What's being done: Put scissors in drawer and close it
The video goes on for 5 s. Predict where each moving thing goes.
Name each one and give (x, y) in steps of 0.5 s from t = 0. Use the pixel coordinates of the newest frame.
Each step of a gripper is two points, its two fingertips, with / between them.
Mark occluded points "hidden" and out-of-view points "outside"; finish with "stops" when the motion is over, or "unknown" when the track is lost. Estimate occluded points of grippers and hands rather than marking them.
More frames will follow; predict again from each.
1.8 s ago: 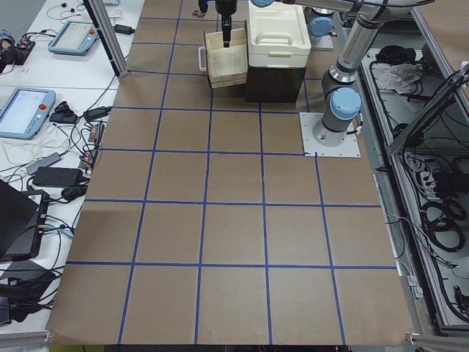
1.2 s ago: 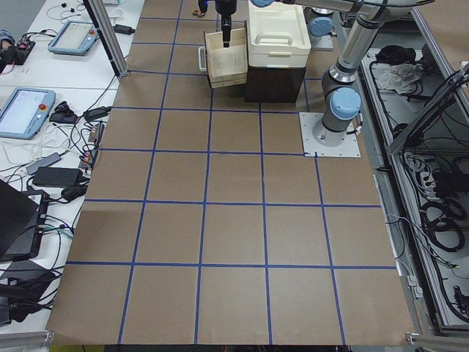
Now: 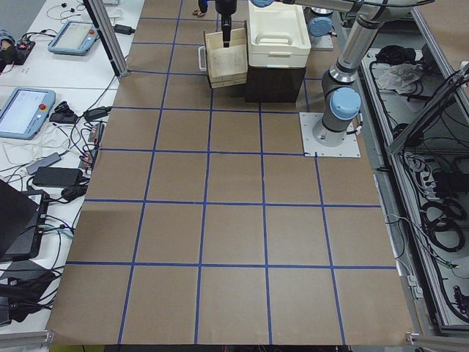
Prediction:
robot's right gripper: outside outside outside outside outside (210, 3)/(196, 2) (210, 7)/(198, 6) (210, 8)/(198, 7) (210, 9)/(199, 8) (207, 8)/(203, 8) outside

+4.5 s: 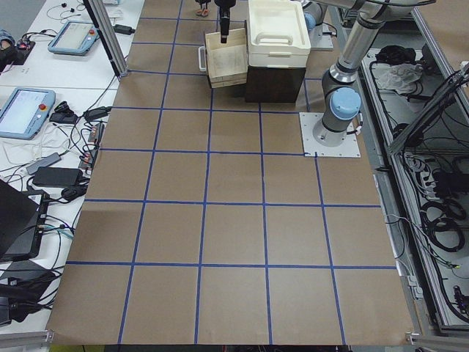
orange-handled scissors: (202, 11) (201, 9) (199, 8) (197, 6) (208, 23) (219, 41) (224, 52) (224, 57) (224, 62) stops
robot's right gripper: (207, 8)/(203, 8) outside outside (199, 2)/(194, 2) (209, 23)/(204, 23) (223, 43)/(218, 43) (229, 50)/(224, 51) (230, 52)/(225, 53) (231, 52)/(223, 53) (232, 41)/(215, 38) (220, 18)/(210, 9)

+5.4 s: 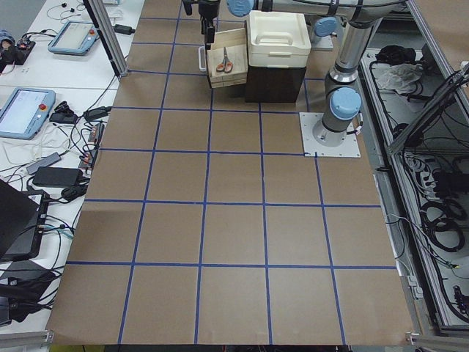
wooden drawer with white handle: (226, 58) (226, 58) (227, 56) (229, 55) (231, 54) (233, 54) (236, 55) (247, 55) (257, 54) (262, 54) (262, 54)
robot's left gripper: (206, 50)/(202, 36) (193, 57)/(189, 44) (192, 68)/(188, 55) (200, 73)/(197, 61) (206, 69)/(202, 57) (206, 66)/(202, 54) (205, 65)/(201, 53) (215, 61)/(211, 50) (234, 63)/(231, 52) (239, 62)/(236, 51) (217, 56)/(215, 44)

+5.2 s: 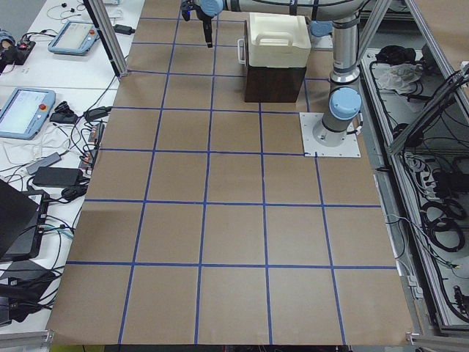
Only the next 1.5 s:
robot's left gripper: (211, 45)/(210, 32) (222, 38)/(224, 25) (235, 45)/(236, 31) (237, 47)/(237, 33)

